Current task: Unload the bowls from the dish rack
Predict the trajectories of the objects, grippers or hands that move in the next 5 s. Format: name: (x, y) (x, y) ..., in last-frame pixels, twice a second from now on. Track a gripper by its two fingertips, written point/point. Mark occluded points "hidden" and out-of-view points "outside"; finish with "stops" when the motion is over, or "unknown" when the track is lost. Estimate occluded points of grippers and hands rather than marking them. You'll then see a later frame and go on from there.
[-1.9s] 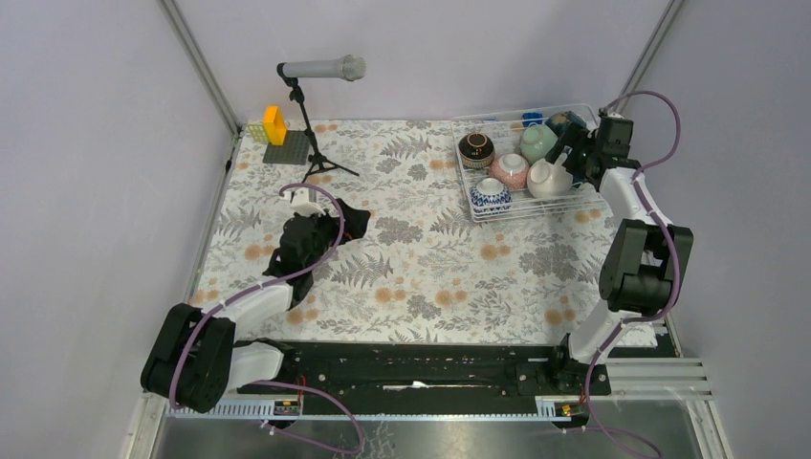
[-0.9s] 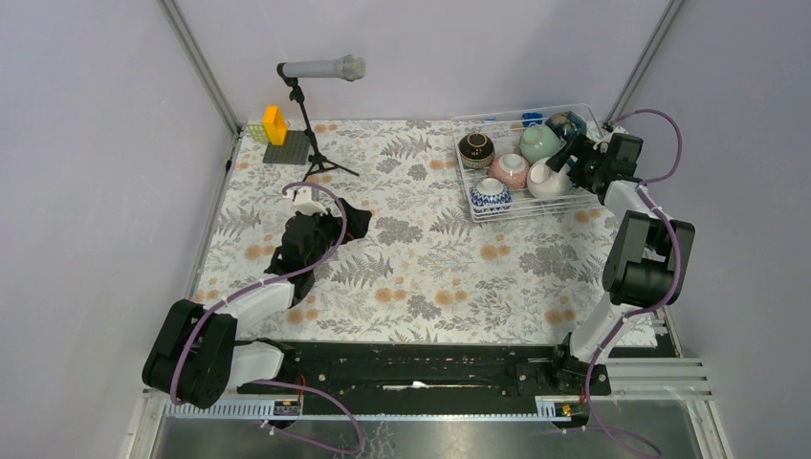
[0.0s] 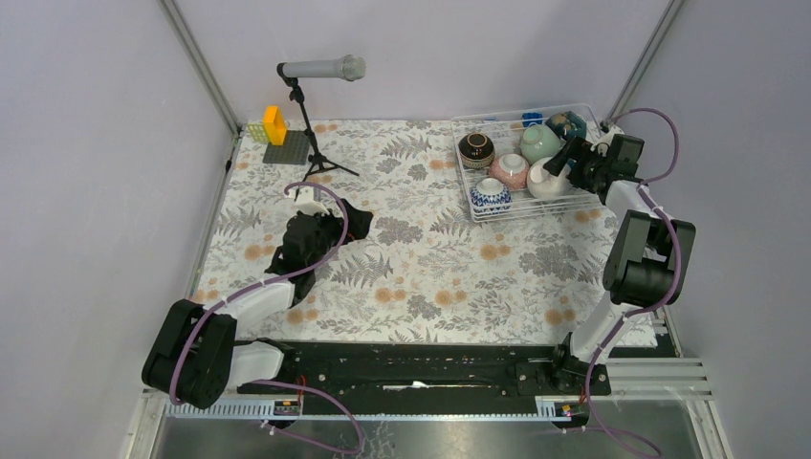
white bowl: (549, 179) (547, 179) (539, 181) (531, 184) (531, 186) (534, 187) (524, 181) (494, 170) hidden hidden (412, 226)
robot's left gripper: (344, 218)/(371, 213) (344, 219)/(371, 213) (344, 217)/(371, 212) (345, 216)/(372, 211) (347, 215)/(374, 210) (348, 214)/(375, 209) (348, 214)/(375, 209) (339, 213)/(367, 206) (308, 214)/(335, 198) (304, 220)/(332, 202) (320, 220)/(349, 207)
robot's right gripper: (545, 166)/(570, 177) (545, 169)/(566, 179) (539, 153)/(561, 160) (528, 158)/(549, 164) (525, 170)/(542, 175) (520, 175)/(520, 176) (521, 167)/(521, 167) (451, 171)/(451, 171) (407, 214)/(407, 214) (398, 237)/(399, 237) (393, 237)/(407, 222)

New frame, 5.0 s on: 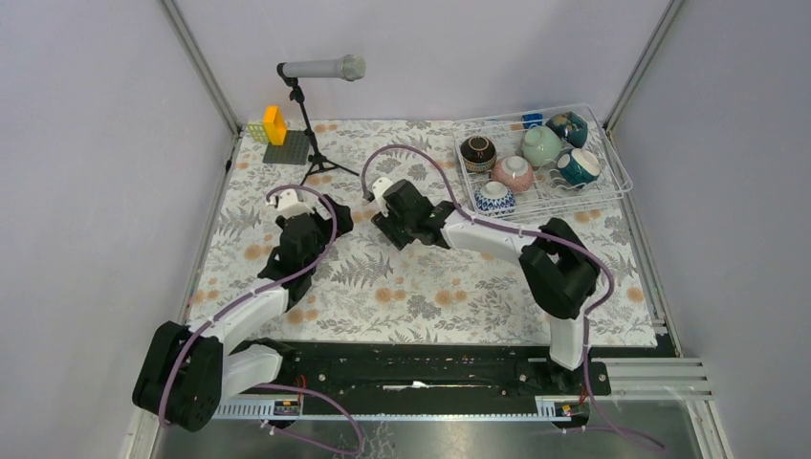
white bowl: (412, 226) (413, 226) (415, 227) (406, 226) (364, 215) (305, 202) (302, 196) hidden hidden (300, 195) (300, 195)
robot's left gripper: (318, 220)/(347, 207) (363, 211)/(390, 209) (384, 220)/(403, 221) (391, 224)/(391, 224) (338, 218)/(338, 218) (286, 219)/(286, 219) (287, 219)/(297, 208) (298, 222)/(323, 199) (359, 227)/(388, 221) stops
robot's right gripper: (393, 237)/(405, 224) (413, 202)/(446, 184) (449, 186)/(489, 178) (457, 188)/(497, 183) (459, 188)/(498, 184) (459, 164)/(497, 164) (493, 154)/(528, 161) (504, 164)/(536, 175) (496, 181)/(524, 195) (492, 184)/(519, 199) (490, 186)/(515, 202)

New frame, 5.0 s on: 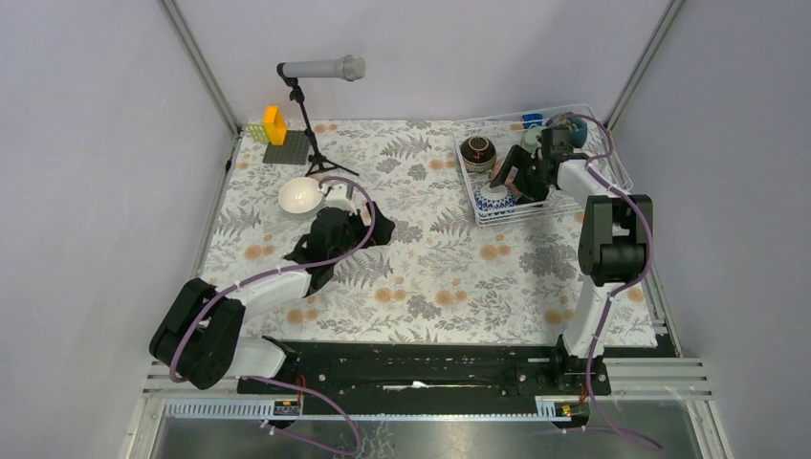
blue patterned bowl with red interior: (494, 198) (493, 197) (492, 194) (488, 179) (498, 181) (504, 184) (502, 190) stops
robot's right gripper: (490, 186)/(515, 202) (492, 185)/(514, 200) (494, 184)/(512, 198) (491, 170)/(509, 183) (498, 171)/(517, 183) (496, 175)/(521, 179) (496, 185)/(524, 181) (479, 186)/(514, 180) (485, 187)/(509, 185) (514, 185)/(534, 188) (512, 195)/(528, 200)

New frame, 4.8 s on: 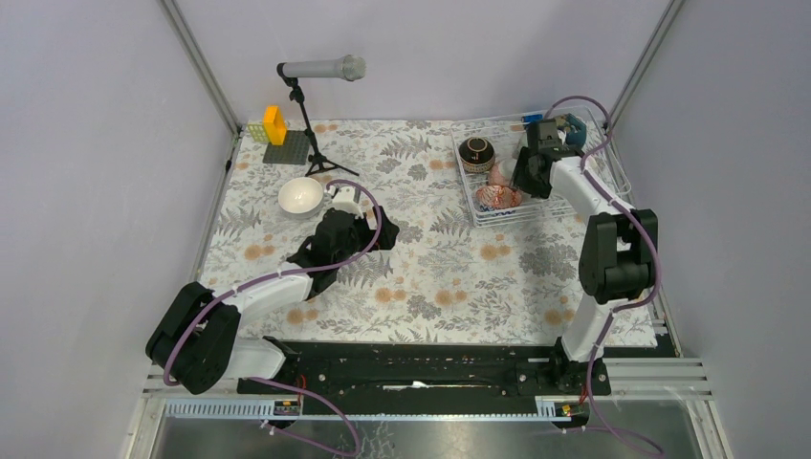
blue patterned bowl with red interior: (498, 197) (500, 192) (504, 182) (457, 178) (414, 180) (388, 186) (382, 182) stops
robot's left gripper: (367, 228)/(397, 227) (366, 228)/(397, 228) (366, 228)/(397, 228) (356, 223)/(388, 220) (312, 231)/(341, 211) (327, 223)/(360, 212) (333, 222)/(366, 213) (334, 221)/(367, 213) (337, 223)/(370, 216) (346, 224)/(379, 219) (349, 223)/(382, 218)
robot's right gripper: (515, 190)/(532, 195) (517, 200)/(518, 200) (524, 183)/(526, 183) (491, 160)/(493, 160) (426, 176)/(427, 176) (402, 181)/(404, 181) (399, 173)/(401, 173) (391, 167)/(421, 162) (417, 138)/(452, 134) (504, 156)/(527, 164) (513, 158)/(525, 163)

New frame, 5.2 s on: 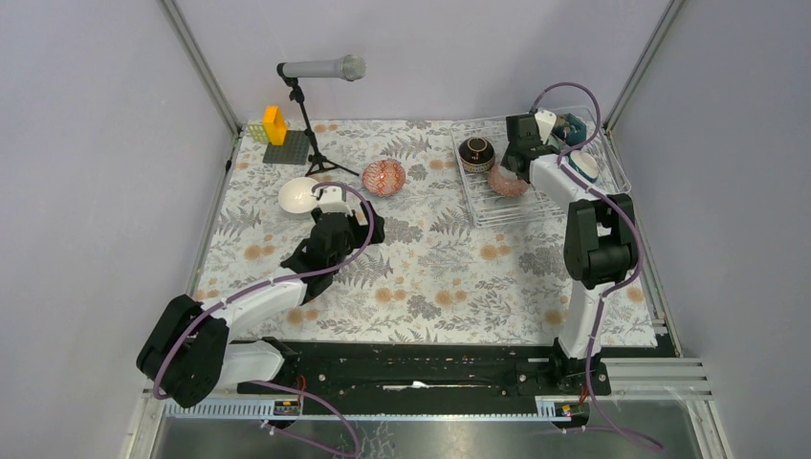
pink bowl: (508, 179) (506, 181) (501, 184) (497, 188) (495, 188) (494, 187) (492, 185) (494, 185) (503, 180) (509, 177) (512, 181)
robot's right gripper: (513, 162)/(525, 166) (507, 172)/(515, 175) (492, 169)/(508, 175) (500, 168)/(525, 186) (497, 173)/(520, 191) (493, 173)/(516, 192) (490, 169)/(510, 189) (497, 169)/(513, 184) (503, 163)/(523, 177) (496, 160)/(525, 163) (505, 167)/(531, 164)

